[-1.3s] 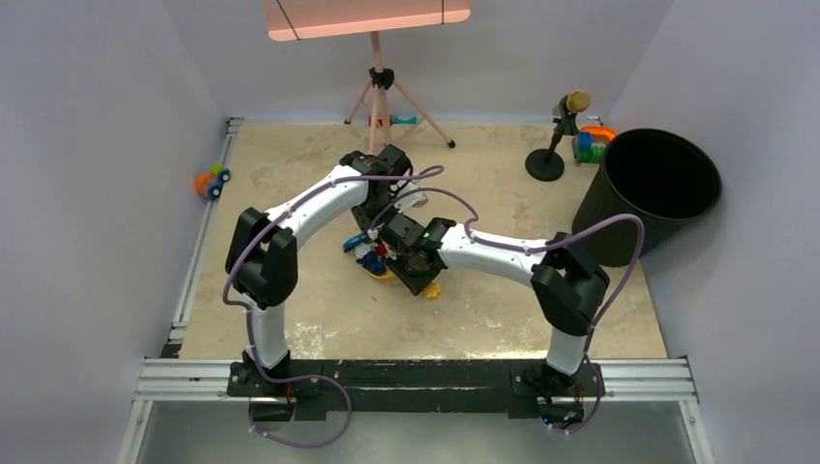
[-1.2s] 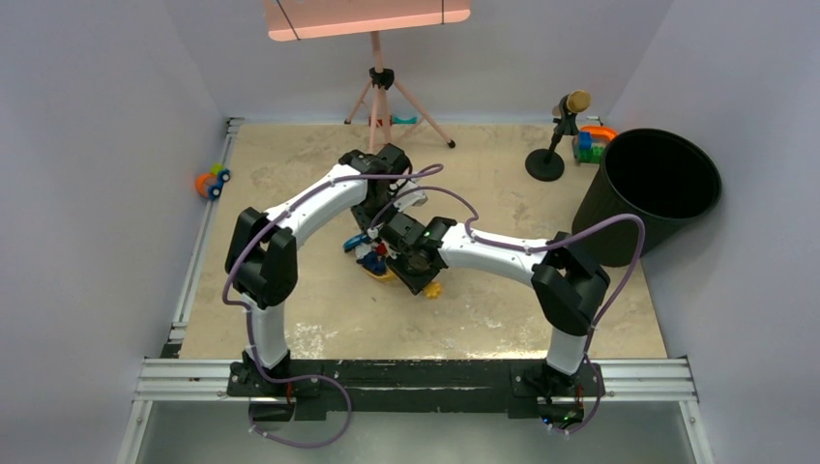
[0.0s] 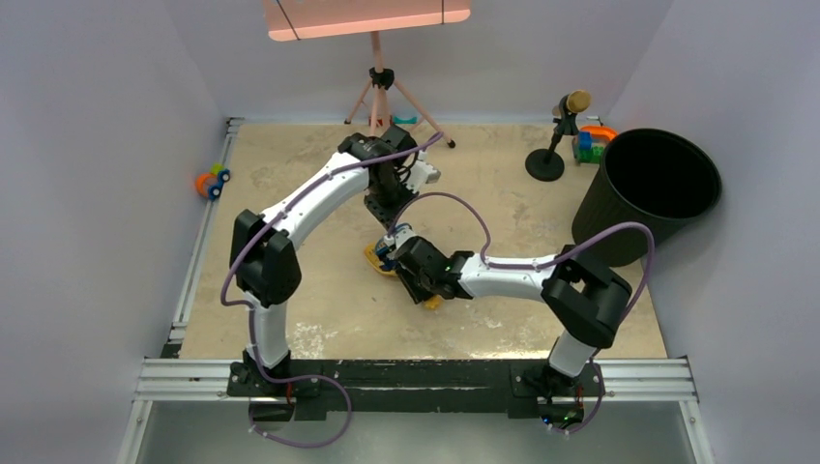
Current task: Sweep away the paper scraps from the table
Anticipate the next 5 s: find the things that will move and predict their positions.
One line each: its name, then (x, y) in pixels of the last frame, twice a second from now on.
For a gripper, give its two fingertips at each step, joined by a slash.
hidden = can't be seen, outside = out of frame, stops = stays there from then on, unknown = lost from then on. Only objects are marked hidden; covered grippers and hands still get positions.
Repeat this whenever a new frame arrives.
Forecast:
yellow slotted scoop: (397, 269) (407, 271) (416, 265) (465, 213) (523, 155) (621, 119) (618, 145) (607, 117) (544, 100) (469, 176) (455, 216)
blue hand brush: (389, 236) (386, 216) (365, 193) (355, 205) (347, 226) (372, 235) (382, 236) (388, 235) (385, 232) (368, 229) (363, 232)
white paper scrap: (389, 242) (399, 241) (401, 236) (459, 179) (528, 115) (643, 96) hidden hidden hidden hidden hidden
blue paper scrap: (386, 260) (396, 260) (403, 256) (456, 200) (518, 136) (625, 100) hidden hidden hidden hidden hidden
red paper scrap: hidden hidden (418, 249) (474, 197) (540, 139) (637, 114) hidden hidden hidden hidden hidden
robot's left gripper: (391, 229)/(392, 230) (385, 216)/(386, 217) (362, 196)/(363, 196) (343, 208)/(344, 208) (345, 228)/(347, 229) (368, 236)/(369, 236) (379, 237)/(380, 238) (383, 238)/(384, 238) (381, 234)/(382, 235) (355, 227)/(356, 227) (358, 236)/(359, 236)
robot's right gripper: (411, 293)/(418, 287) (416, 291)/(423, 286) (424, 292)/(432, 288) (438, 264)/(447, 261) (514, 183)/(525, 184) (591, 141)/(597, 148) (597, 152)/(594, 159) (604, 134)/(603, 140) (504, 127)/(511, 126) (470, 209)/(478, 209) (451, 234)/(467, 232)

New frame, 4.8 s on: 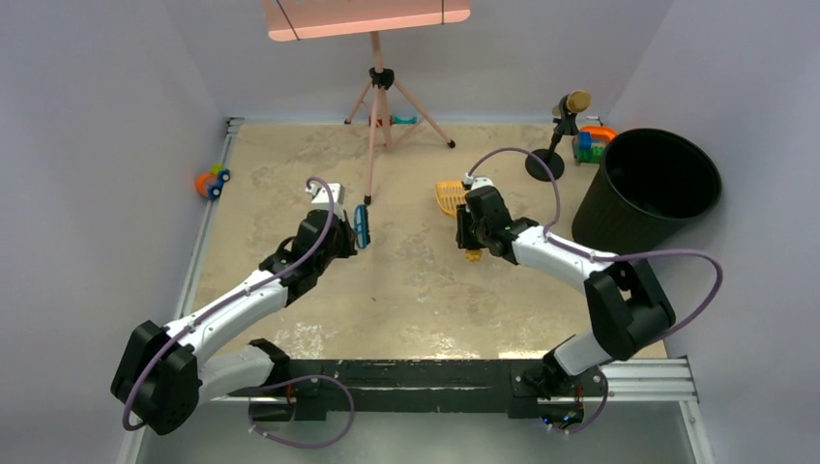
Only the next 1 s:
blue hand brush: (356, 229) (372, 235) (377, 249)
robot's left gripper: (352, 233)/(354, 233) (369, 237)/(371, 237) (348, 235)/(381, 237)
robot's right gripper: (459, 238)/(467, 236) (437, 219)/(467, 215) (450, 218)/(480, 214)

